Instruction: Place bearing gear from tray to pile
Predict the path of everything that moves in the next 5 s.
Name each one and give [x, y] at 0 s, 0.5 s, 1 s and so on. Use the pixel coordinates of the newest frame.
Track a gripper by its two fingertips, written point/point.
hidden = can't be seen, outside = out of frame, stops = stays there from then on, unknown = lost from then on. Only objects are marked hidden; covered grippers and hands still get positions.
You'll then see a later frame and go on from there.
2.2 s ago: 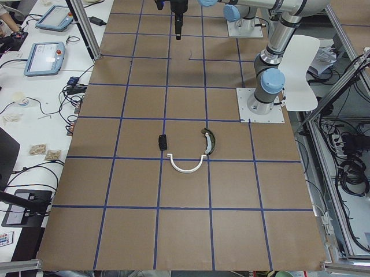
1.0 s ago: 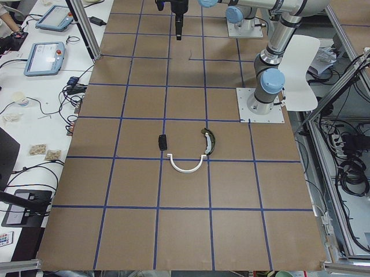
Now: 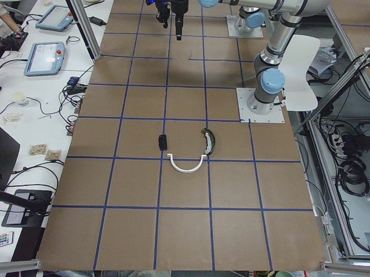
small black bearing gear: [165, 27] [170, 40] [175, 53] [179, 63] stops
robot's left gripper: [179, 40]/[180, 29] [179, 40]/[180, 29] [179, 40]/[180, 29] [179, 41]/[180, 29] [181, 41]/[181, 30] [176, 50]/[177, 40] [180, 58]/[180, 49] [178, 65]/[178, 56] [179, 67]/[179, 59] [179, 68]/[180, 60] [180, 68]/[180, 63]
robot's right gripper: [167, 29]/[168, 28] [178, 48]/[179, 47] [181, 57]/[182, 56] [175, 56]/[179, 51] [161, 27]/[168, 21] outside outside outside outside outside outside

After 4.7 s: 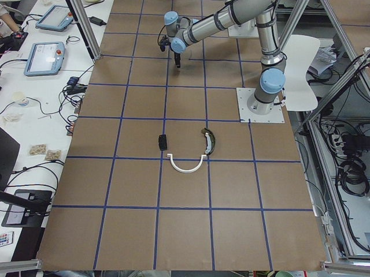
small black bearing gear: [179, 63] [179, 65] [174, 64] [173, 80] [173, 101] [173, 121] [173, 129] [173, 132] stops
small black bearing gear: hidden hidden hidden hidden hidden [172, 51] hidden hidden hidden [177, 61] [177, 61]
robot's left gripper: [179, 68]/[180, 60] [179, 67]/[180, 64] [175, 65]/[175, 63] [169, 74]/[170, 71] [175, 106]/[176, 103] [176, 124]/[178, 120] [176, 130]/[177, 126] [168, 125]/[172, 112] [164, 93]/[167, 81] [168, 67]/[169, 57] [175, 62]/[175, 52]
robot's right gripper: outside outside outside outside [161, 24]/[163, 22] [172, 48]/[173, 46] [178, 59]/[179, 57] [173, 56]/[177, 51] [160, 33]/[167, 28] [164, 3]/outside outside

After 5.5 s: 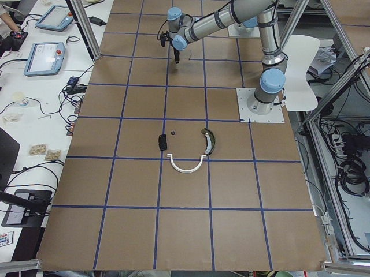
small black bearing gear: [177, 61] [177, 61] [177, 61] [172, 62] [168, 82] [167, 109] [169, 117] [171, 125] [174, 128] stops
robot's left gripper: [178, 64]/[177, 55] [178, 67]/[177, 59] [178, 65]/[178, 61] [173, 62]/[173, 59] [167, 80]/[168, 77] [171, 111]/[173, 107] [172, 122]/[174, 118] [173, 127]/[174, 123] [173, 131]/[175, 123] [167, 114]/[171, 103] [166, 60]/[168, 49]

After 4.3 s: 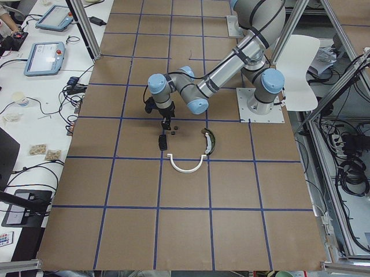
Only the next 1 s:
robot's left gripper: [170, 129]/[173, 118] [165, 86]/[168, 74] [170, 44]/[173, 33]

